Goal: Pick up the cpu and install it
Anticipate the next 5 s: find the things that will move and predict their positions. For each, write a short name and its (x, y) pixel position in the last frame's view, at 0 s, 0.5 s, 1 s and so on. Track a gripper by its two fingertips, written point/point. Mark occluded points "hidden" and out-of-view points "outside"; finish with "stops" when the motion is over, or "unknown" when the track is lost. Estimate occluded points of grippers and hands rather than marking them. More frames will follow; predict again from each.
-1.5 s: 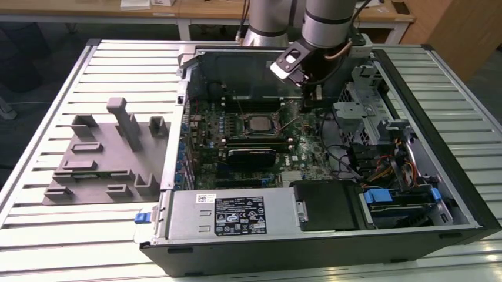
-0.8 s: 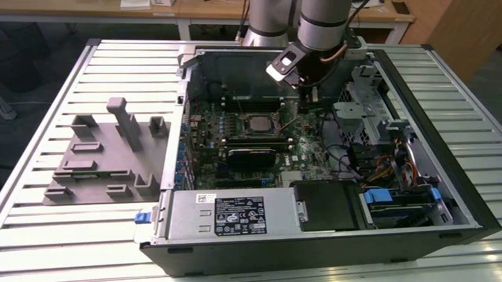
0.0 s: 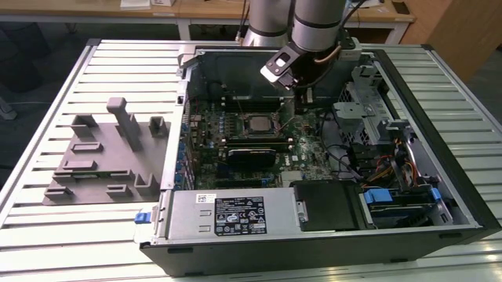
metal CPU socket load plate: (285, 115) (283, 115) (281, 114) (279, 113) (276, 113) (268, 117) (260, 121) stops
gripper: (298, 113)/(298, 113) (295, 114)/(295, 113) (291, 114)/(291, 114) (287, 114)/(287, 114) (284, 114)/(284, 114) (281, 114)/(281, 114) (281, 114)/(281, 114) (279, 114)/(279, 114) (276, 115)/(276, 115) (272, 115)/(272, 115) (270, 116)/(270, 116)

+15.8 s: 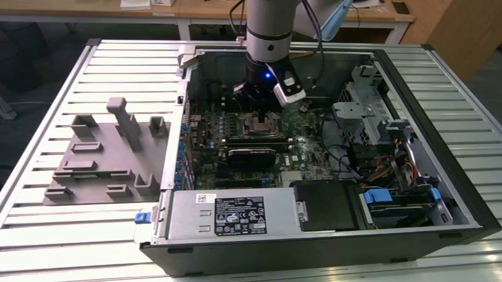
gripper: (261, 120)/(261, 120) (260, 121)/(260, 121) (256, 121)/(256, 121) (254, 121)/(254, 121) (253, 122)/(253, 122) (251, 123)/(251, 123) stops

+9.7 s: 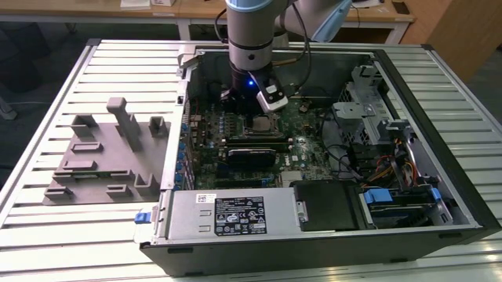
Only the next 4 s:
gripper: (250, 124)/(250, 124) (250, 123)/(250, 123) (250, 121)/(250, 121) (250, 119)/(250, 119) (251, 116)/(250, 116) (251, 114)/(250, 114) (251, 113)/(250, 113) (254, 113)/(254, 113) (260, 113)/(260, 113)

